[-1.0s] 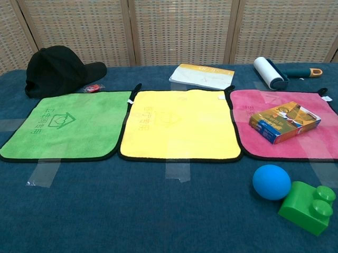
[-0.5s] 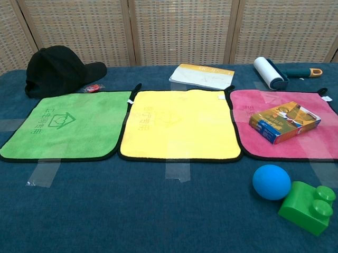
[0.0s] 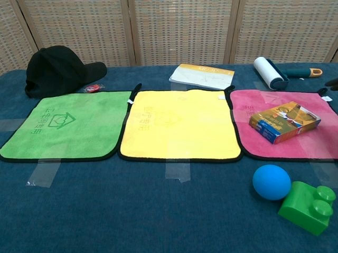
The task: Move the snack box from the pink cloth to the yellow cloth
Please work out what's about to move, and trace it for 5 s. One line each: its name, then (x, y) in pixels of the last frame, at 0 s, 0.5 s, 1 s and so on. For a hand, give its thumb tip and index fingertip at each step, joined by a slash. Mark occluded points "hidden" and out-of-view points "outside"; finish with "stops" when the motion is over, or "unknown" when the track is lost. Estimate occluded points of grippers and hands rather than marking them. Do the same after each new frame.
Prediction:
gold and blue snack box: (285, 122) (285, 122) (284, 122) (274, 122) (249, 123) (227, 126) (209, 128) (188, 129) (172, 130) stops
blue ball: (271, 182) (271, 182) (271, 182) (271, 182) (271, 182) (271, 182) (251, 184) (203, 190) (155, 196) (140, 200) (142, 201)
five-fingered robot hand: (337, 101)/(325, 84) (332, 110)/(315, 93) (329, 115)/(314, 99) (304, 115)/(290, 100) (272, 111)/(261, 97) (241, 112)/(234, 97) (216, 115)/(211, 99) (193, 115)/(191, 100) (177, 104)/(176, 89) (218, 90)/(204, 34) (337, 99)/(330, 49)

